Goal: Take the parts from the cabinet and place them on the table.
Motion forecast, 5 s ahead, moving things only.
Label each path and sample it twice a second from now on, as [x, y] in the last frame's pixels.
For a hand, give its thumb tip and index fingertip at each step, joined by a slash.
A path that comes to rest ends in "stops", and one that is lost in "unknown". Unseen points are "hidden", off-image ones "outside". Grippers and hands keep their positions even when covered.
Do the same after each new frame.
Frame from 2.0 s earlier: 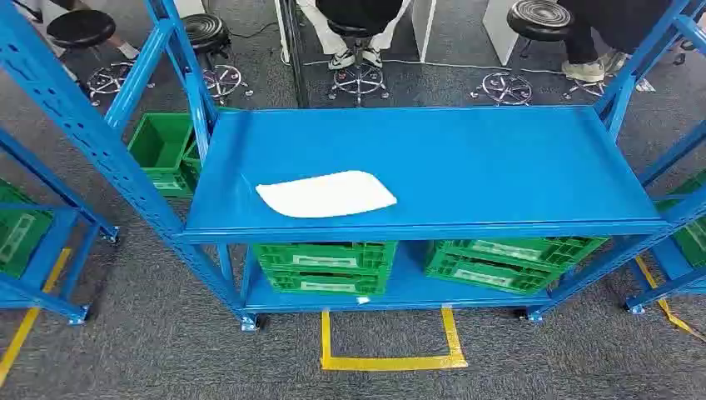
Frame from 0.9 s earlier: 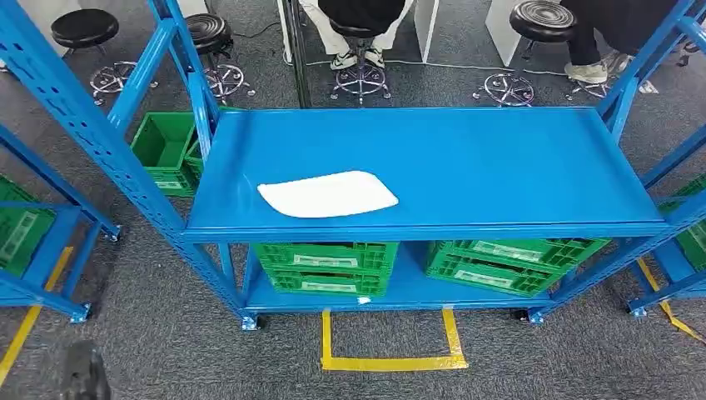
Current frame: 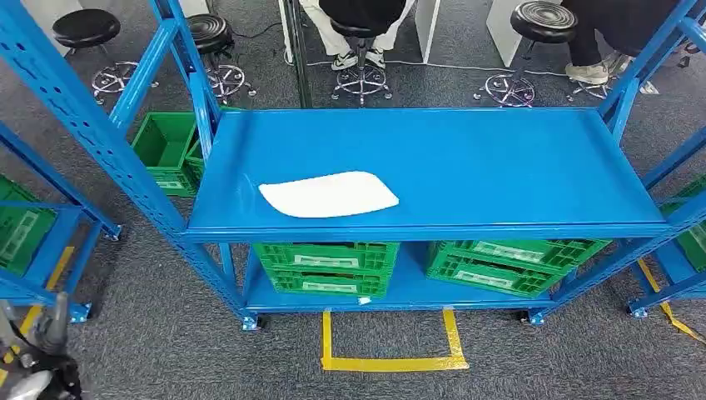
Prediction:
left robot hand: [63, 295]/[3, 304] [14, 287]/[0, 308] [0, 299]/[16, 288] [0, 312]/[6, 289] [0, 315]/[4, 295] outside outside outside outside outside outside

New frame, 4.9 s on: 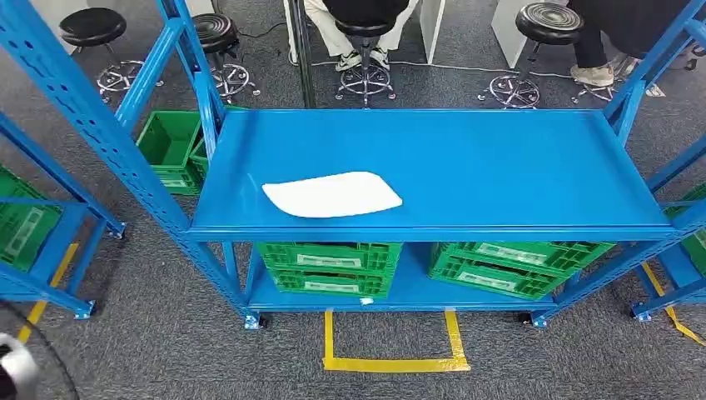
white curved plastic part: [333, 194] [333, 194] [333, 194] [333, 194] [333, 194] [331, 194] [330, 194] [330, 194] [330, 194] [333, 199] [304, 207]
left robot hand: outside outside [353, 285]/[367, 158] [390, 284]/[399, 163] [428, 272]/[434, 170] [452, 274]/[445, 179] [461, 270]/[447, 183] [459, 258]/[451, 184] [462, 254]/[455, 185] [468, 255]/[461, 185] [460, 255]/[454, 185]

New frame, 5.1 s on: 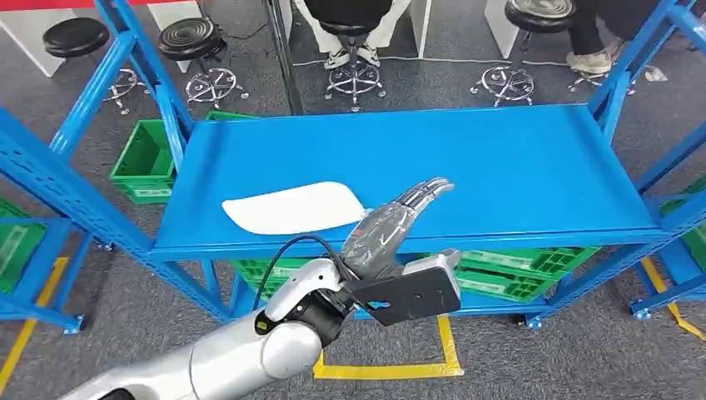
white curved plastic part: [297, 209] [305, 213] [312, 215] [312, 215] [312, 215] [312, 215] [312, 215] [312, 217] [311, 222] [299, 233] [296, 246]
left robot hand: [458, 255]/[452, 186] [460, 255]/[454, 186] [461, 255]/[456, 186] [459, 253]/[451, 184] [449, 241]/[434, 175] [442, 230]/[433, 165] [442, 228]/[433, 163] [443, 228]/[433, 163] [444, 230]/[435, 164] [439, 230]/[431, 164] [438, 230]/[429, 164]

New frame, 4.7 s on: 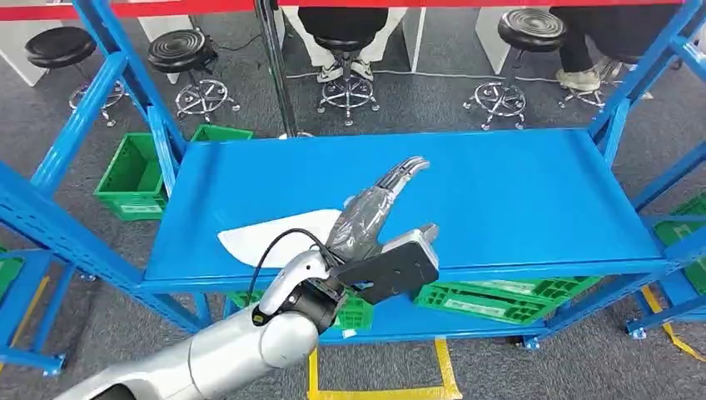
white curved plastic part: [291, 239] [300, 251] [304, 257] [305, 257] stops
left robot hand: [436, 230]/[428, 164] [439, 230]/[430, 164] [420, 247]/[414, 177] [387, 275]/[384, 198] [353, 304]/[355, 219] [344, 322]/[358, 233] [366, 328]/[374, 242] [384, 315]/[388, 240] [371, 297]/[375, 229] [357, 291]/[359, 228] [347, 289]/[347, 227]

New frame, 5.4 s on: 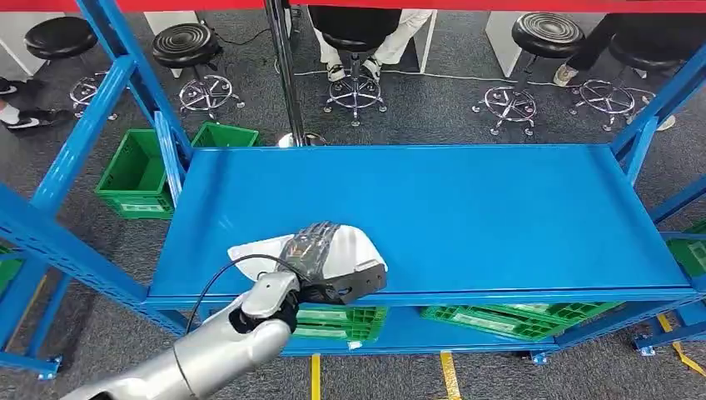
white curved plastic part: [309, 255] [308, 254] [308, 253] [309, 253] [309, 253] [310, 251] [310, 243] [310, 249] [316, 250] [332, 248] [319, 225]
left robot hand: [341, 287]/[339, 225] [338, 285]/[336, 223] [335, 284]/[334, 221] [337, 283]/[337, 223] [339, 282]/[342, 229] [341, 277]/[345, 233] [342, 264]/[346, 243] [346, 260]/[349, 238] [352, 259]/[353, 235] [355, 248]/[356, 228] [310, 232]/[300, 213]

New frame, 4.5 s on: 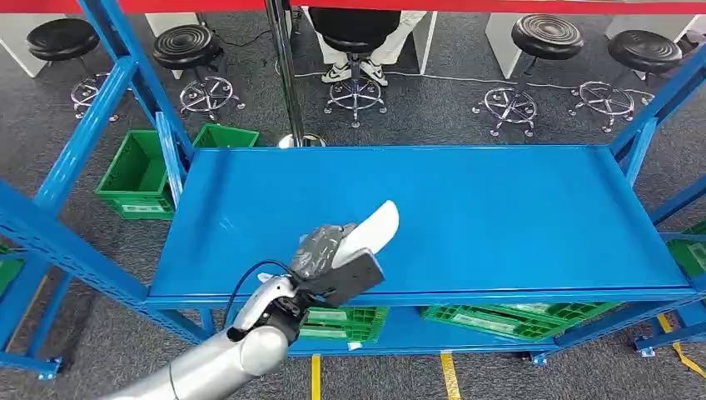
white curved plastic part: [332, 248] [319, 225] [307, 202] [283, 195] [284, 196] [288, 198] [285, 200] [289, 206] [281, 229] [279, 232] [272, 234]
left robot hand: [355, 248]/[356, 228] [310, 232]/[300, 213] [265, 217]/[244, 199] [248, 212]/[224, 194] [248, 213]/[224, 194] [251, 214]/[227, 195] [248, 217]/[225, 198] [252, 220]/[228, 201] [246, 241]/[224, 220] [241, 247]/[219, 225] [235, 250]/[213, 228]

